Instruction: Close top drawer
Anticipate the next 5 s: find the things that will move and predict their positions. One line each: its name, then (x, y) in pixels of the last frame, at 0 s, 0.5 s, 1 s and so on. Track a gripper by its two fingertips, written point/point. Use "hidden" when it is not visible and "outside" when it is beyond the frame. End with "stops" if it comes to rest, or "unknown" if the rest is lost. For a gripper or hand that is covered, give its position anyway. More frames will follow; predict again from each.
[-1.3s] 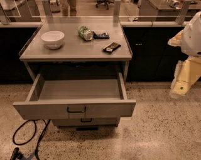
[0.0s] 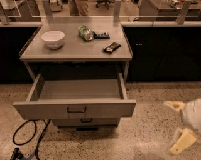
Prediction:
gray drawer with black handle: (78, 93) (78, 93) (78, 93) (78, 93) (78, 93) (78, 93) (78, 93) (78, 89) (79, 85) (79, 81) (80, 79)
robot gripper with yellow fingers: (164, 103)/(171, 153) (157, 111)/(165, 156) (149, 119)/(159, 158) (137, 123)/(148, 159) (117, 118)/(128, 159) (116, 117)/(126, 157) (112, 111)/(121, 147) (113, 104)/(115, 137) (111, 95)/(108, 125) (106, 86)/(99, 114) (98, 85)/(90, 112)

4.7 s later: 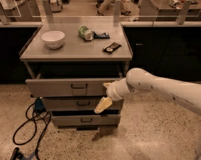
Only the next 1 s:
robot gripper with yellow fingers: (103, 84)/(95, 112) (96, 85)/(87, 111) (91, 83)/(81, 110)

